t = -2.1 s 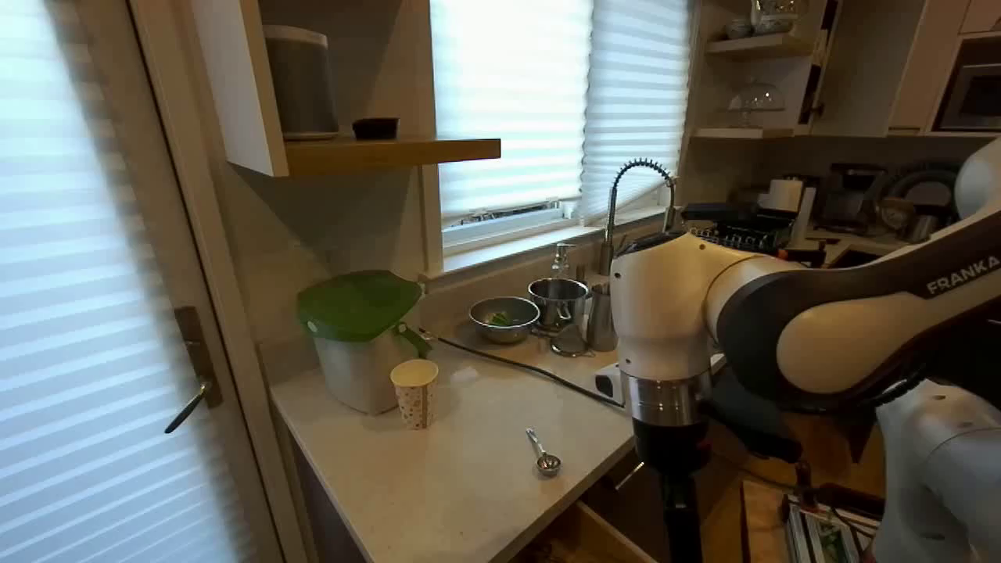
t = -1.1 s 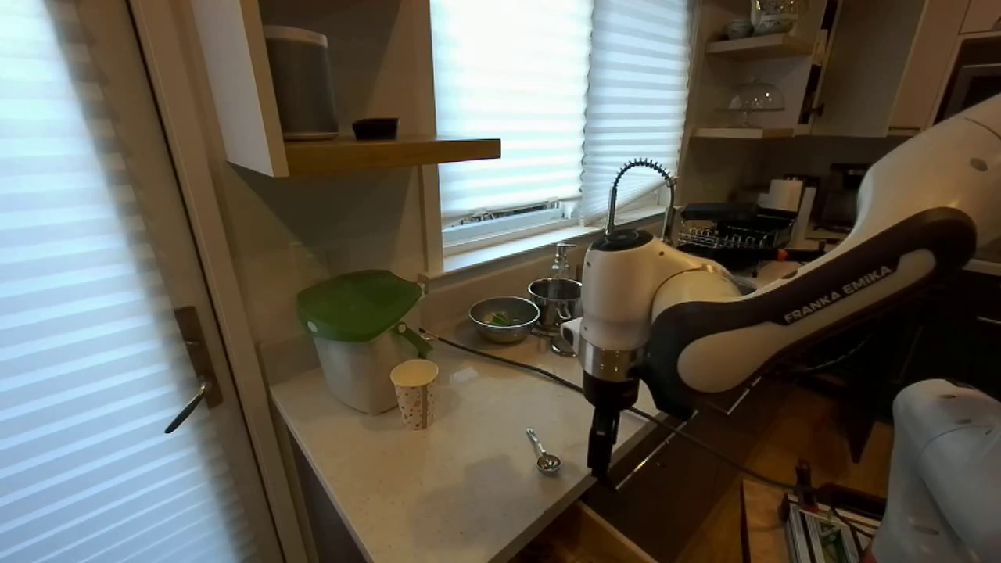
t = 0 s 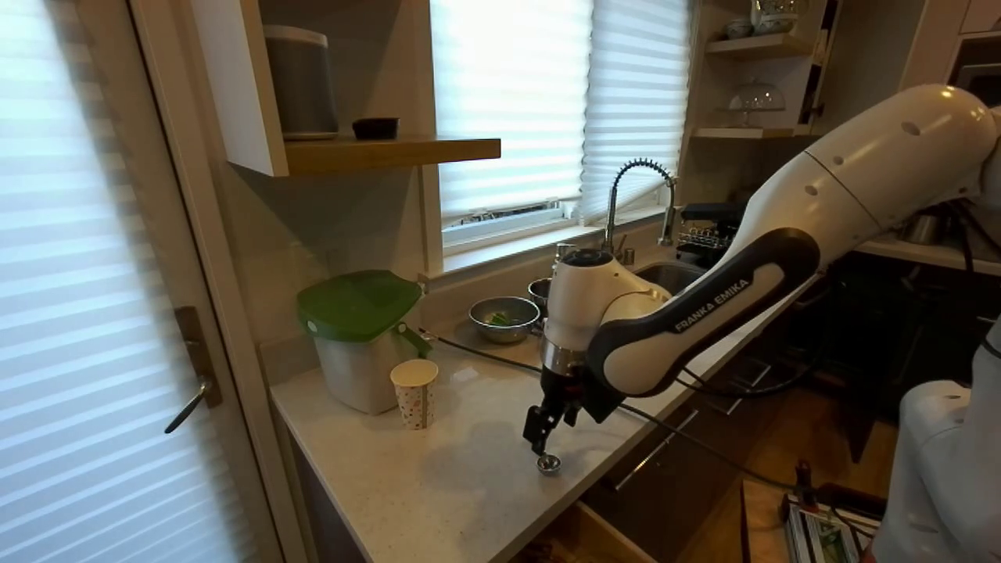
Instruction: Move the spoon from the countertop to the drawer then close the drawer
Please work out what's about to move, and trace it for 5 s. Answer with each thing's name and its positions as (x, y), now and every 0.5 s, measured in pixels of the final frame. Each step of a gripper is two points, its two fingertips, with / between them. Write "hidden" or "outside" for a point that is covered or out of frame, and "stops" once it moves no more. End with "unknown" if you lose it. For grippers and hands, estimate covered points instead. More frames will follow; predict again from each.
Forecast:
metal measuring spoon: (543, 454) (543, 454) (541, 454) (535, 465) (565, 532) hidden hidden hidden hidden hidden hidden
gripper: (568, 424)/(540, 451) (555, 438)/(534, 457) (543, 451)/(538, 455) (537, 461)/(533, 465) (564, 529)/(562, 537) outside outside outside outside (590, 546)/outside outside

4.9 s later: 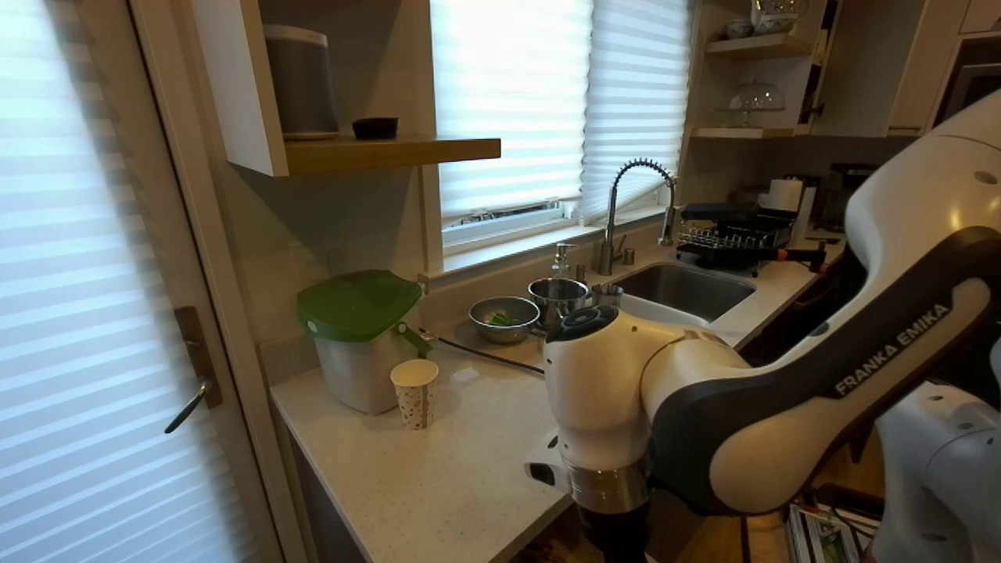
gripper: outside outside outside outside outside outside outside outside outside outside (555, 543)/outside

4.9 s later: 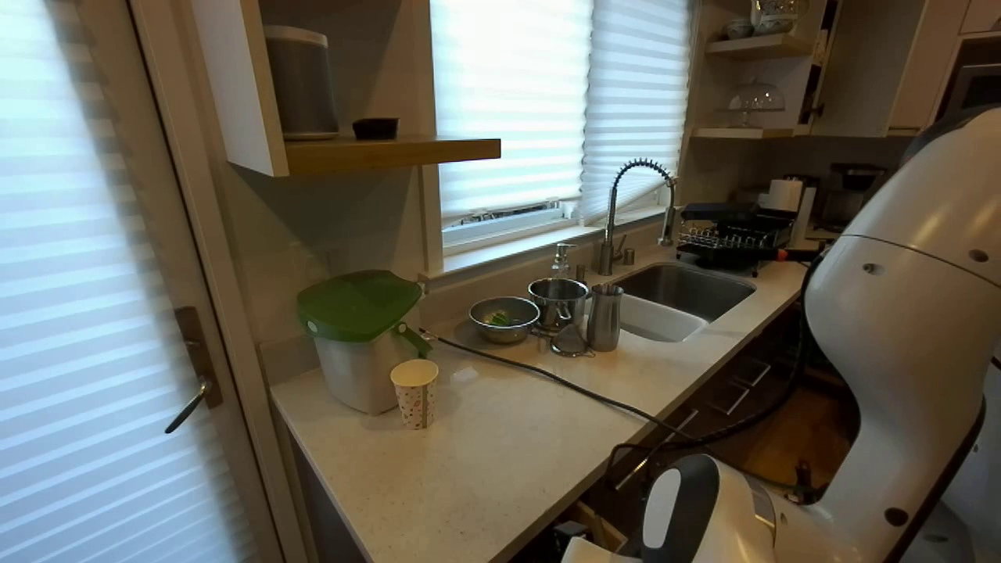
wooden kitchen drawer: (582, 543) (574, 543) (568, 543) (562, 543) (558, 543) stops
gripper: (555, 550)/outside (547, 524)/outside (544, 510)/outside (541, 499)/outside (535, 489)/(542, 551) (535, 489)/(542, 550) (543, 494)/(553, 559) (548, 514)/outside (547, 513)/outside (541, 505)/outside (539, 490)/(553, 550)

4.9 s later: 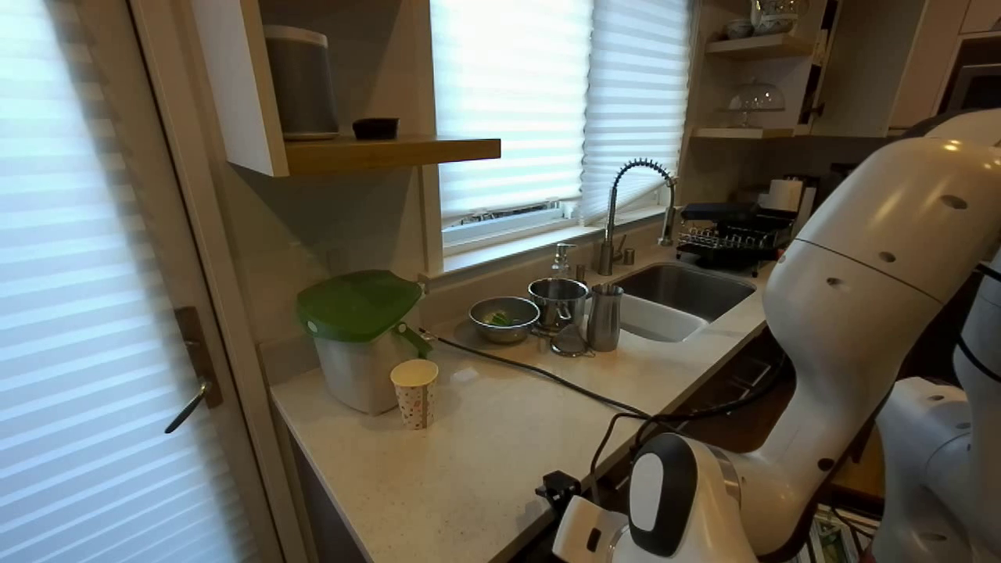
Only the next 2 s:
gripper: (539, 492)/(553, 552) (542, 477)/(551, 538) (555, 460)/(555, 525) (579, 462)/(567, 523) (608, 459)/(591, 517)

